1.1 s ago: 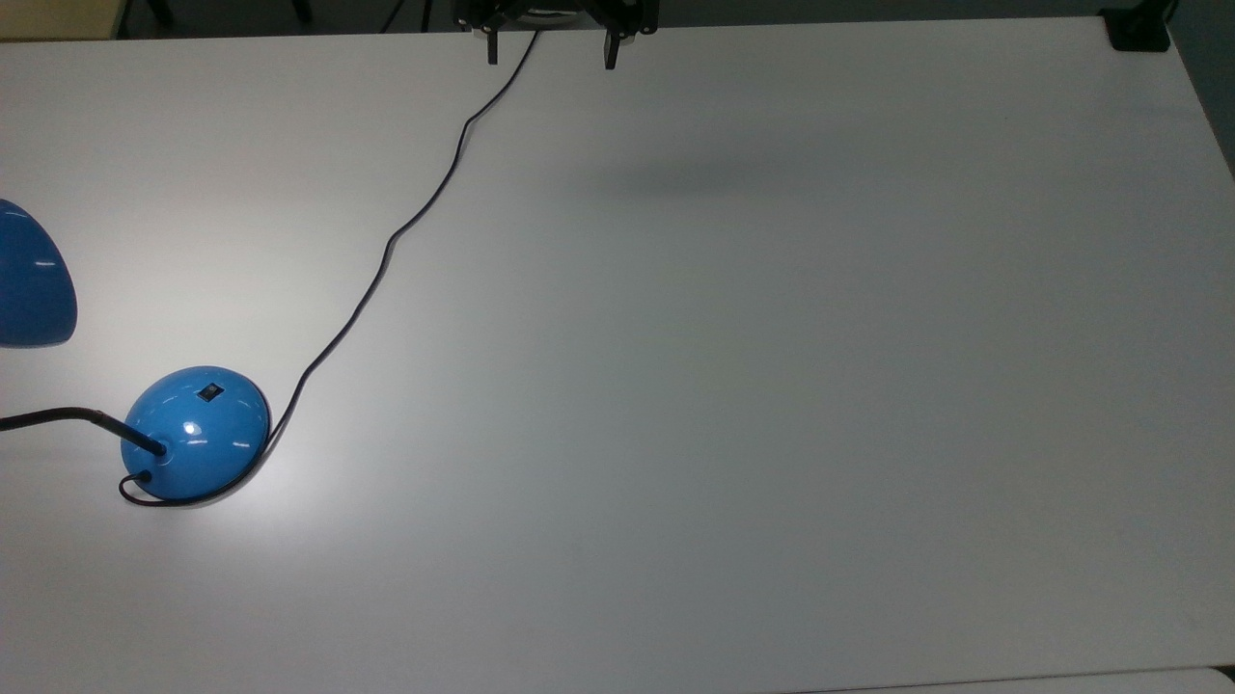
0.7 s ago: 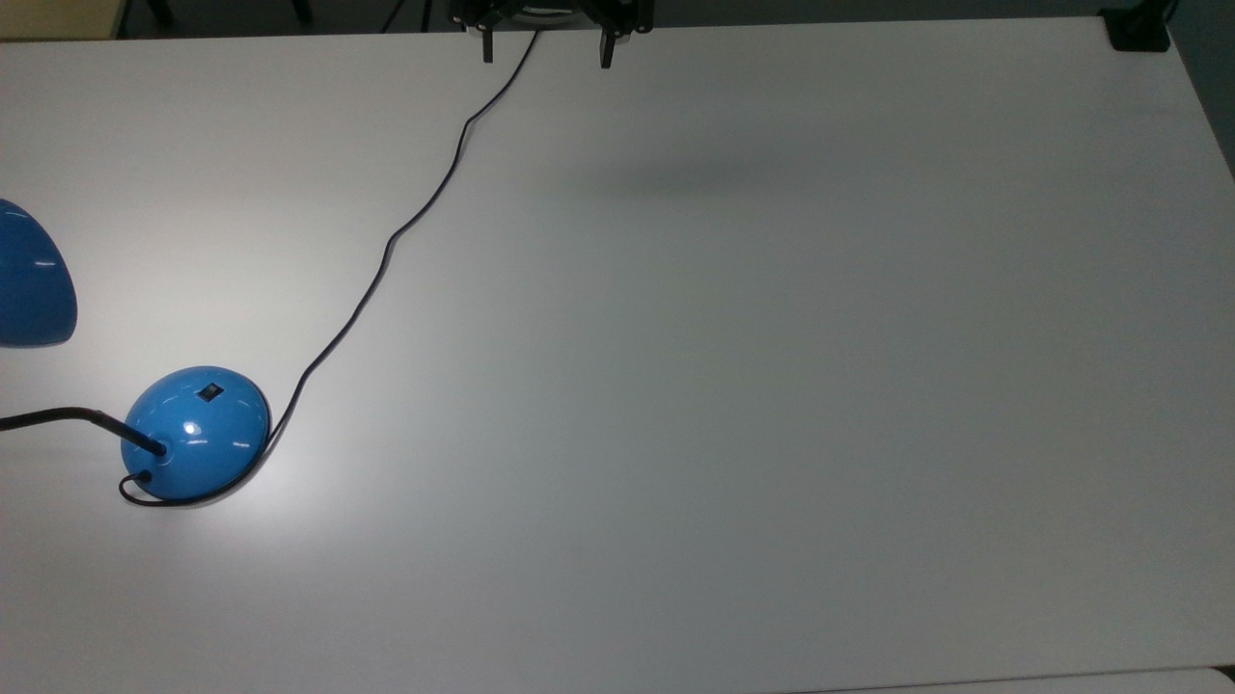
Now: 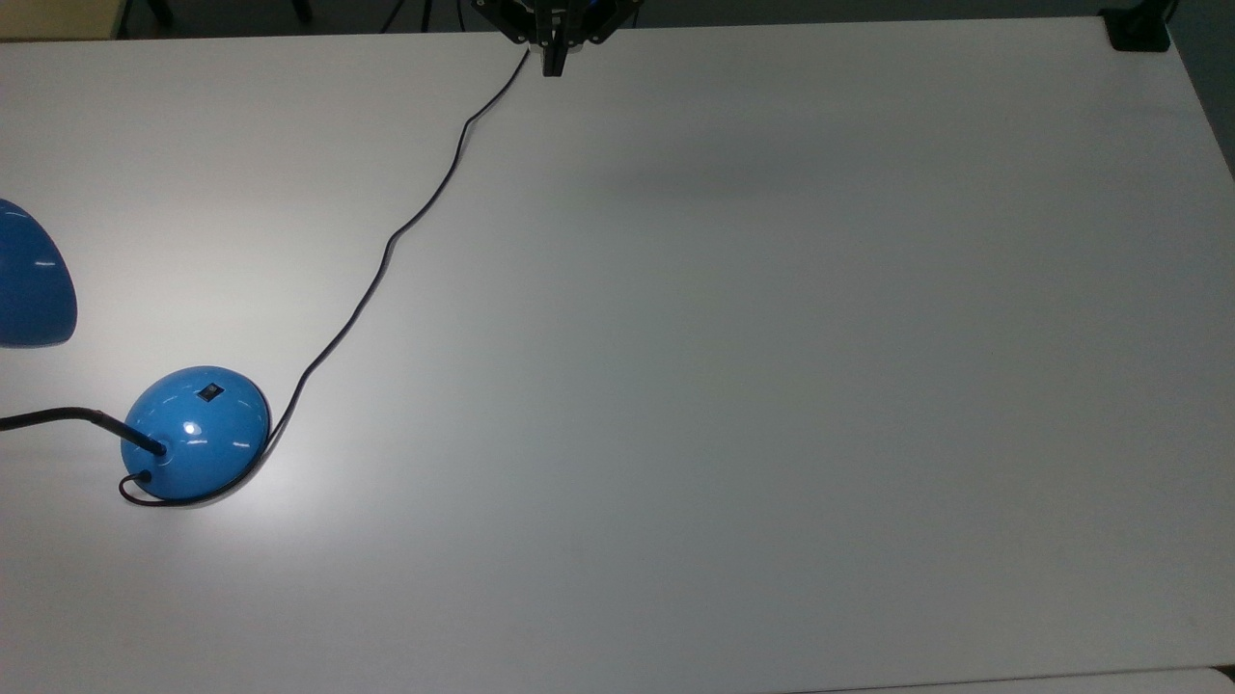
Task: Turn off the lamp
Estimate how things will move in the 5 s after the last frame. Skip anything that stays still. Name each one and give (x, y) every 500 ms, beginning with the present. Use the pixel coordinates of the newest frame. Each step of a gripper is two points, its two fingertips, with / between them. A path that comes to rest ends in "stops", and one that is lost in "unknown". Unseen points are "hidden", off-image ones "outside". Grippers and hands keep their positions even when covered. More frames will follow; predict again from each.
gripper: (547, 65)/(556, 65) (498, 83)/(499, 83) (321, 179)/(323, 179) (249, 307)/(249, 307) (232, 367)/(232, 367) (213, 383)/(214, 384) (214, 385)/(215, 386) (218, 383)/(219, 383) (336, 339)/(338, 340) (488, 210)/(492, 211) (521, 101)/(564, 101)

